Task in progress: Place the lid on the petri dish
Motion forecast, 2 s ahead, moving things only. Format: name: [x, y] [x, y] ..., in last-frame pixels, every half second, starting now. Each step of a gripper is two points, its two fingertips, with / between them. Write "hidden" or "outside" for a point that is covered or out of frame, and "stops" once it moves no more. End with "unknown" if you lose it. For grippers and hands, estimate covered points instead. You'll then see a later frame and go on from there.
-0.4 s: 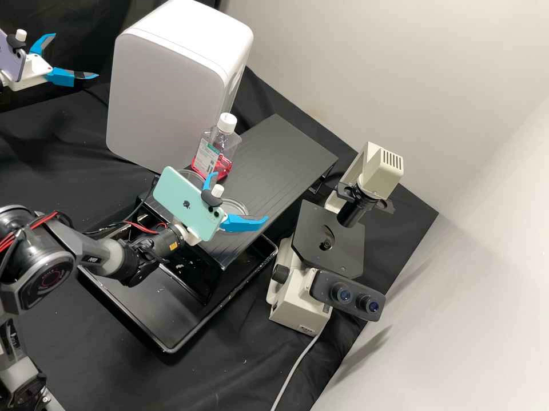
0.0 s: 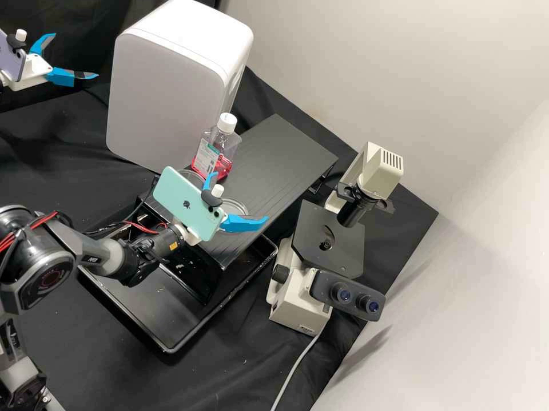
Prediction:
robot's left gripper: [92, 77]/[51, 40] [92, 92]/[55, 54] [95, 111]/[68, 69] [105, 128]/[79, 89] [91, 160]/[75, 117]

